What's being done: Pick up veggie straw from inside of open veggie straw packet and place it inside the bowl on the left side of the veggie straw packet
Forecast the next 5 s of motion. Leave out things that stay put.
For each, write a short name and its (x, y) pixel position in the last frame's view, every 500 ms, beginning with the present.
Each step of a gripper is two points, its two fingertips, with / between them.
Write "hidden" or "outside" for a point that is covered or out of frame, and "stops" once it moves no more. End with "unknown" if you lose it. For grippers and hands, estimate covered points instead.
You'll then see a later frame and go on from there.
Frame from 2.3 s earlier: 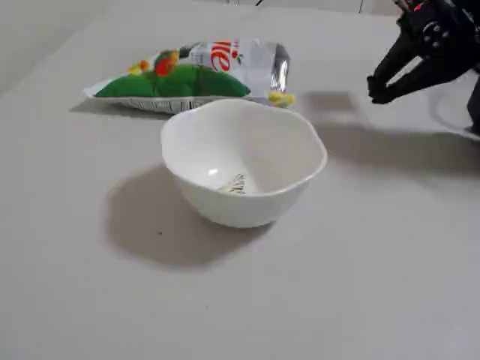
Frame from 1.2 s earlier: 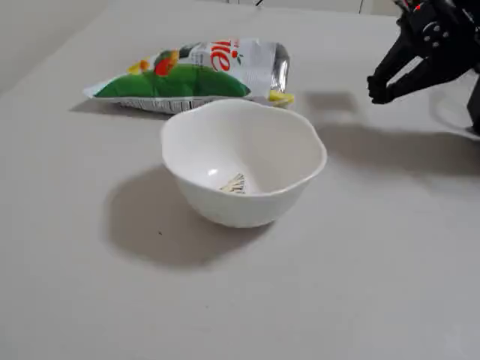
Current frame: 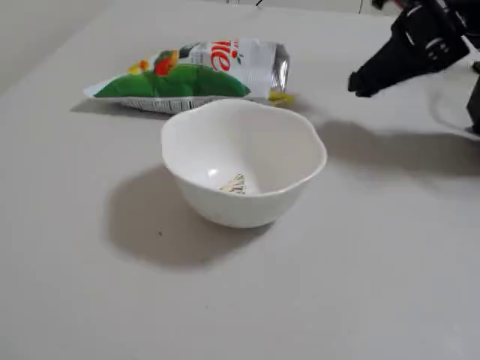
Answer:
yellow veggie straw: (269, 95) (269, 95) (269, 95) (269, 97) (273, 98) (301, 81) (326, 59) (282, 116) (227, 188) stops
black robot gripper: (360, 94)/(351, 86) (315, 88)/(309, 82) (277, 87)/(275, 82) (274, 97)/(272, 91) (274, 101)/(272, 96) (300, 84)/(297, 78) (325, 63)/(321, 56) (293, 99)/(287, 91) (269, 109)/(262, 102) outside (389, 31)/(385, 16)

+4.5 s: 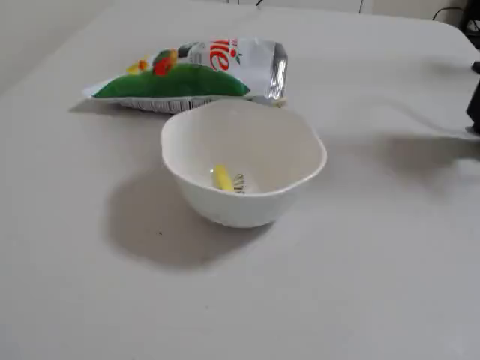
black robot gripper: outside (389, 31)/(385, 16) (388, 81)/(383, 67) (388, 113)/(381, 101) stops

